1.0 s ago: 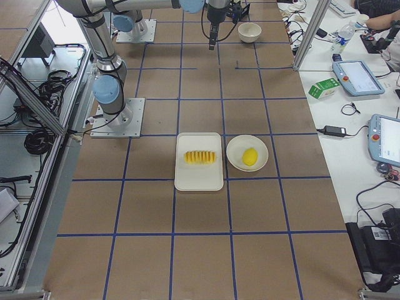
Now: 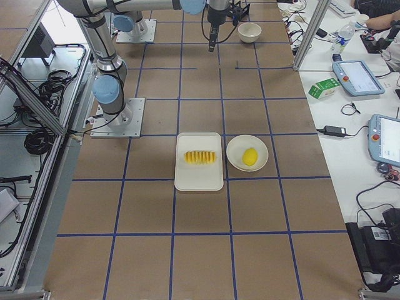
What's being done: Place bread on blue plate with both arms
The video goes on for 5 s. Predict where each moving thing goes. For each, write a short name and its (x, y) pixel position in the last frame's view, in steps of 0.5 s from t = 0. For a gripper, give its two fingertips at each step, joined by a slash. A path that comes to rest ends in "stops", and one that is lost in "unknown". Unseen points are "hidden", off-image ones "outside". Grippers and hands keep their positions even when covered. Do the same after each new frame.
yellow ridged bread: (200, 157) (200, 157) (200, 157) (200, 157) (200, 157) (200, 157) (200, 157) (200, 157) (201, 154) (203, 146) (212, 118)
right gripper: (211, 52)/(211, 49) (212, 64)/(212, 61) (213, 90)/(213, 86) (215, 115)/(215, 111) (215, 136)/(215, 132) (210, 158)/(211, 153) (207, 160)/(208, 155) (204, 162)/(205, 157) (204, 159)/(204, 154) (207, 149)/(207, 144) (215, 120)/(215, 116)

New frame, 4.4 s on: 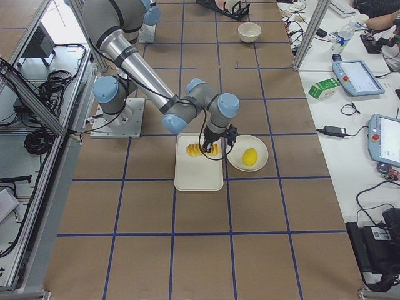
yellow ridged bread: (202, 149) (211, 121) (220, 94) (227, 70) (227, 63) (227, 57) (226, 55) (224, 56) (222, 58) (221, 61) (221, 64)
right gripper: (206, 152)/(206, 148) (214, 124)/(214, 119) (222, 95)/(222, 91) (229, 72)/(229, 68) (228, 64)/(228, 61) (228, 59)/(228, 55) (228, 56)/(228, 53) (225, 57)/(225, 53) stops

